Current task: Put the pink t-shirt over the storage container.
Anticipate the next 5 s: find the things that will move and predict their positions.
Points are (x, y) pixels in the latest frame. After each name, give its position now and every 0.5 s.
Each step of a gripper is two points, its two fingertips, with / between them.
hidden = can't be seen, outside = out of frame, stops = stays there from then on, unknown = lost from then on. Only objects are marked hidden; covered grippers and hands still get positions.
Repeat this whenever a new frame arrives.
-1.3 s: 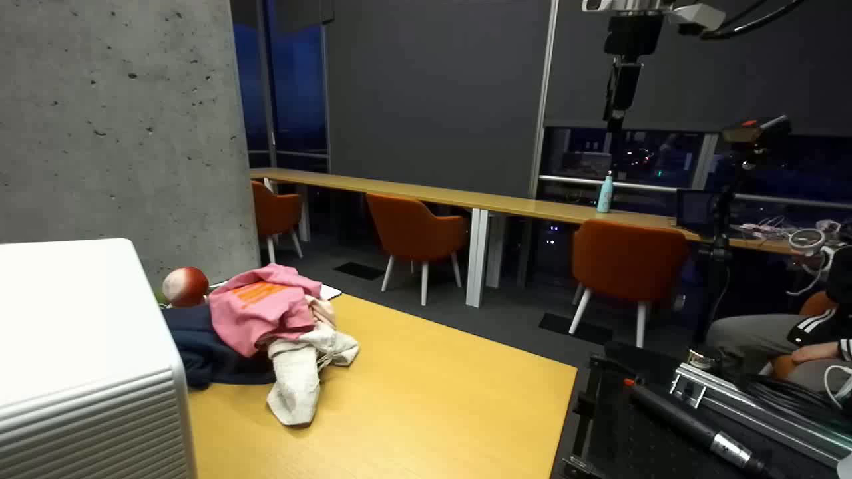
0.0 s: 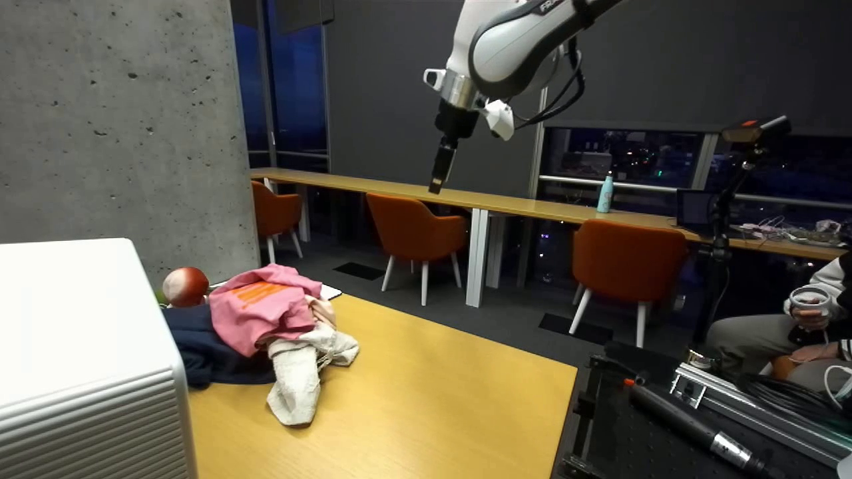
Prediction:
pink t-shirt: (262, 306) (262, 306) (262, 306) (262, 306) (262, 306) (261, 306) (260, 305) (260, 297) (257, 274) (225, 252) (176, 232)
gripper: (438, 173)/(433, 192) (368, 208)/(366, 230) (315, 231)/(319, 254) (318, 262)/(326, 283) (321, 276)/(329, 295) (319, 285)/(323, 293) (314, 280)/(315, 281) (297, 234)/(298, 234) (259, 173)/(259, 173) (198, 120)/(198, 121) (110, 78)/(111, 79)

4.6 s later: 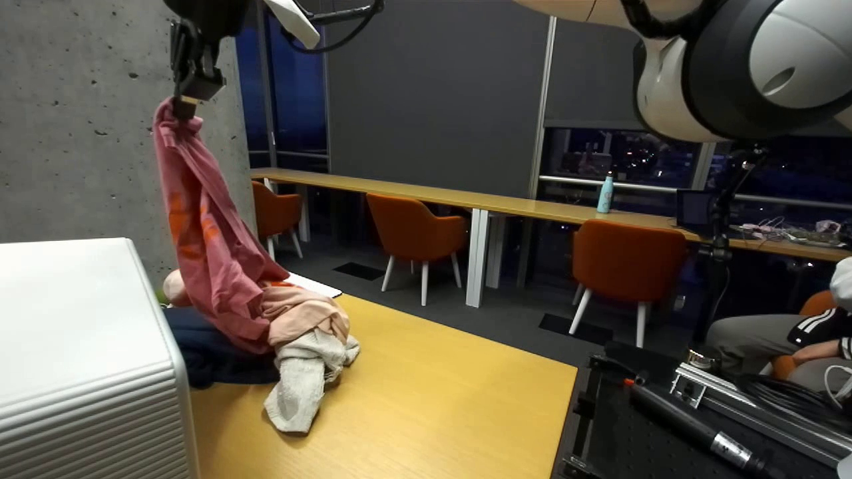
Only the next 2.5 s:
pink t-shirt: (217, 247) (166, 228) (125, 224) (106, 251) (113, 295) (104, 301)
gripper: (184, 113)/(184, 114) (88, 71)/(88, 72) outside outside outside outside

